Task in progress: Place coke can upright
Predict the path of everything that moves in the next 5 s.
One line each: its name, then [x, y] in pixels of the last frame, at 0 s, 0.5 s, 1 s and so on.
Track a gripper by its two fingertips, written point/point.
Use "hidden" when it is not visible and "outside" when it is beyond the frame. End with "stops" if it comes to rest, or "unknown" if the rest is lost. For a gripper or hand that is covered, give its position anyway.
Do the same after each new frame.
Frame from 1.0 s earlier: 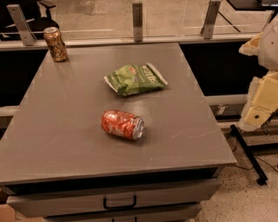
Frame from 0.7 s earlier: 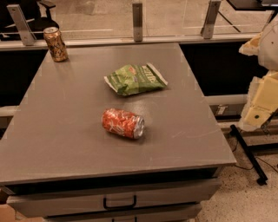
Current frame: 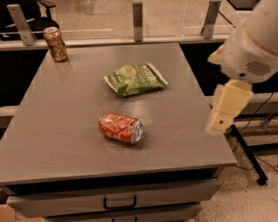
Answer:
red coke can: [121, 128] [123, 125] [122, 127] [123, 125] [122, 126] [122, 124] [120, 118] [129, 100] [133, 91] [135, 92] [137, 96]
robot gripper: [213, 131]/[209, 60] [167, 138]/[169, 72] [134, 139]/[141, 78] [119, 143]/[129, 85] [114, 142]/[123, 101] [113, 136]/[121, 111] [111, 127]/[120, 106] [120, 106]/[128, 87] [124, 95]/[130, 77] [129, 98]/[133, 78] [133, 104]/[136, 81]

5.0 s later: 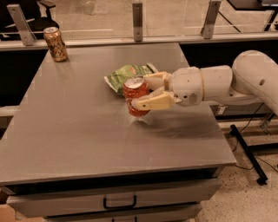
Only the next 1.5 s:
red coke can: [137, 96] [138, 102] [140, 108] [142, 109]
robot gripper: [133, 104]/[136, 81] [136, 110]/[137, 87] [139, 115]/[140, 91] [148, 127]/[141, 89]

